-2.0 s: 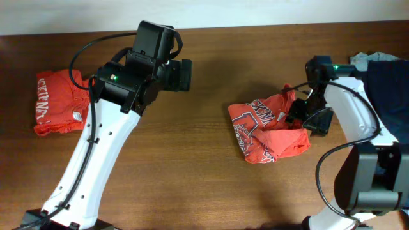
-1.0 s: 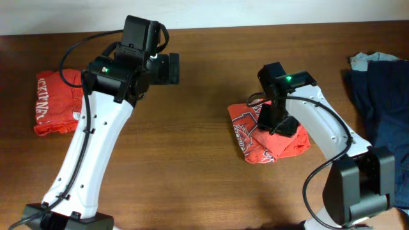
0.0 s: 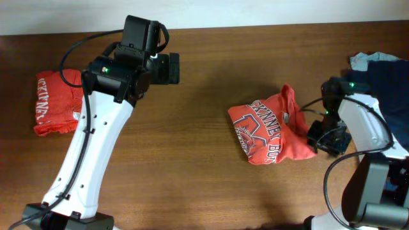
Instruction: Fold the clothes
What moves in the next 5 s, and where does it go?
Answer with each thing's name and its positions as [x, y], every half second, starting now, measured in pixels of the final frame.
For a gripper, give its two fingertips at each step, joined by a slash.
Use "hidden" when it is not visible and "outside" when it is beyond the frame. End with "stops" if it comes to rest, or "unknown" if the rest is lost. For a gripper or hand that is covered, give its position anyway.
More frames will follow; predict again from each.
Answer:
red printed T-shirt: [272, 130] [272, 130] [272, 130] [272, 130] [287, 131] [292, 132] [291, 132] [278, 132] [247, 129] [218, 136] [201, 149]
robot's left gripper: [133, 63]/[172, 63] [136, 63]/[174, 63] [137, 63]/[174, 63] [137, 61]/[175, 61] [137, 62]/[175, 61] [149, 75]/[184, 76] [129, 65]/[165, 63] [119, 65]/[155, 61] [121, 73]/[156, 69] [105, 74]/[140, 68] [80, 76]/[116, 70]
robot's right gripper: [315, 152]/[326, 157] [309, 112]/[335, 121] [282, 122]/[300, 122] [294, 120]/[294, 120] [316, 123]/[316, 123] [307, 120]/[333, 131] [299, 116]/[327, 125] [269, 114]/[295, 117] [234, 106]/[258, 107] [193, 116]/[215, 111] [170, 109]/[196, 99]

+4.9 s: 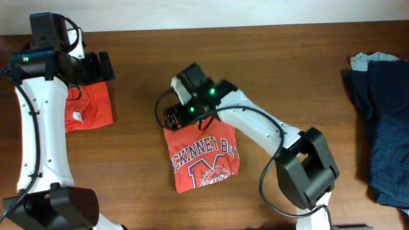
red printed T-shirt: [201, 149] [201, 149] [201, 149] [201, 149] [204, 151] [208, 146] [170, 80] [132, 82] [93, 84] [77, 87] [75, 92]
robot's left gripper: [75, 78]/[110, 69] [124, 78]/[155, 87] [176, 112]/[193, 127] [181, 115]/[195, 131] [186, 131]/[195, 141] [194, 132]/[195, 133] [157, 75]/[159, 75] [112, 68]/[114, 67] [68, 81]/[70, 80] [42, 91]/[46, 89] [13, 107]/[42, 89]
robot's right gripper: [166, 122]/[191, 112] [234, 58]/[264, 59] [260, 58]/[291, 63] [257, 59]/[288, 63] stops

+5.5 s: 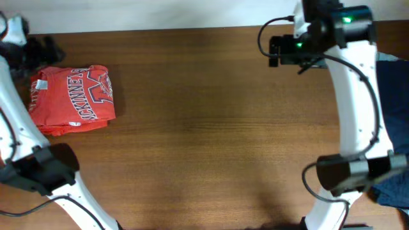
robot's left gripper: [30, 68]/[63, 55] [82, 40]/[120, 40] [64, 36]/[111, 37] [64, 39]/[112, 38] stops
robot's right gripper: [271, 59]/[306, 61] [312, 59]/[355, 64] [380, 88]/outside [385, 90]/outside [385, 90]/outside [391, 87]/outside [341, 93]/[386, 101] [312, 126]/[347, 130] [300, 136]/[332, 141] stops

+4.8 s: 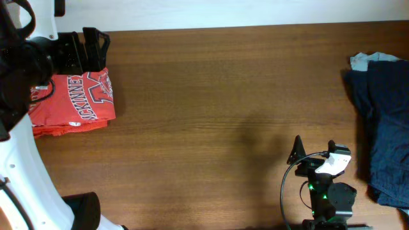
robot's left gripper: [65, 39]/[112, 38] [67, 13]/[116, 17] [87, 76]/[132, 84] [105, 135]/[145, 141] [103, 143]/[141, 145] [106, 147]/[142, 148] stops

